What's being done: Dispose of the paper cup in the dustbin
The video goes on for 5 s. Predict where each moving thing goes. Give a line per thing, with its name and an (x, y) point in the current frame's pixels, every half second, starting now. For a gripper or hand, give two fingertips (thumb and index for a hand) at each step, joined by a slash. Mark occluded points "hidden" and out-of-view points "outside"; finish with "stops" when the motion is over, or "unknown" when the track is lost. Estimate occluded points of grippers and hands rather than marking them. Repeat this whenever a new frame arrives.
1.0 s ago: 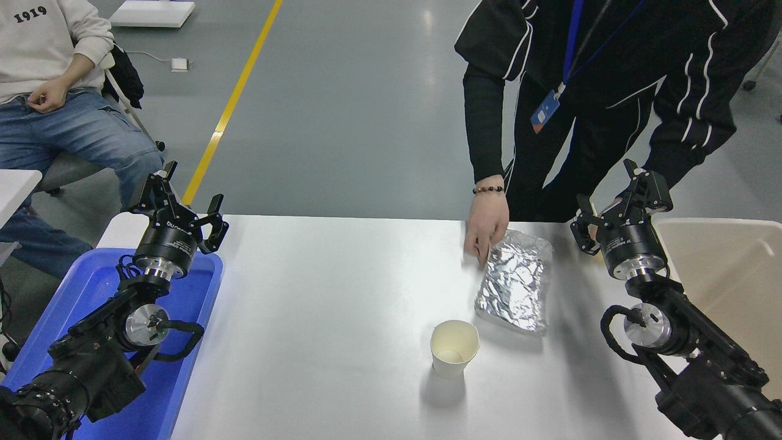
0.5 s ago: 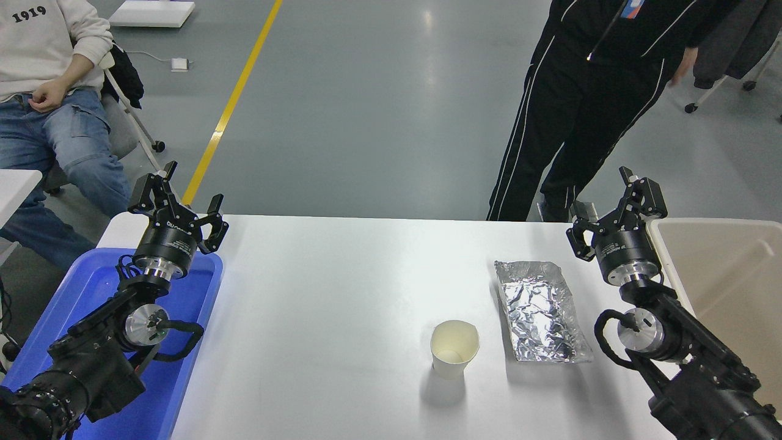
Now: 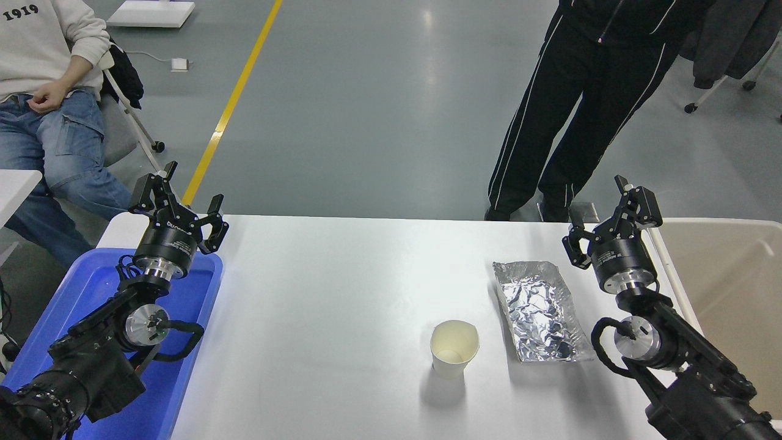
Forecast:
white paper cup: (453, 347) (453, 347) (453, 347) (453, 347) (453, 347) (453, 347) (453, 347) (453, 347) (452, 339) (433, 307) (419, 231)
seated person's right hand: (31, 99)/(29, 106) (37, 99)/(34, 106) (35, 100)/(33, 107) (17, 25)/(7, 30) (12, 2)/(2, 4) (8, 2)/(0, 3) (12, 5)/(2, 7) (12, 2)/(2, 4) stops
seated person's left hand: outside outside outside (9, 106)/(4, 116) (22, 119)/(18, 128) (25, 122)/(22, 131) stops
robot's right gripper: (620, 174)/(577, 204) (622, 177)/(580, 207) (645, 135)/(615, 174) (571, 124)/(586, 157) (478, 238)/(513, 234) (450, 308)/(484, 285) (451, 332)/(484, 310) (457, 337)/(464, 333) (459, 339)/(459, 339) (441, 312)/(441, 312) (427, 226)/(427, 226)

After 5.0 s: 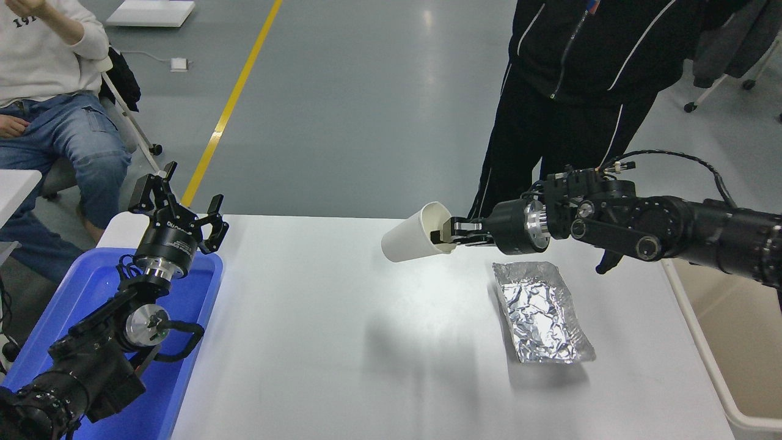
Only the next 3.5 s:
white paper cup: (418, 233) (446, 105) (616, 86) (749, 131) hidden (759, 312) hidden hidden
robot's right gripper: (427, 228)/(427, 228) (460, 106)/(460, 106) (635, 78)/(635, 78) outside outside (759, 308)/outside (764, 279)/outside outside

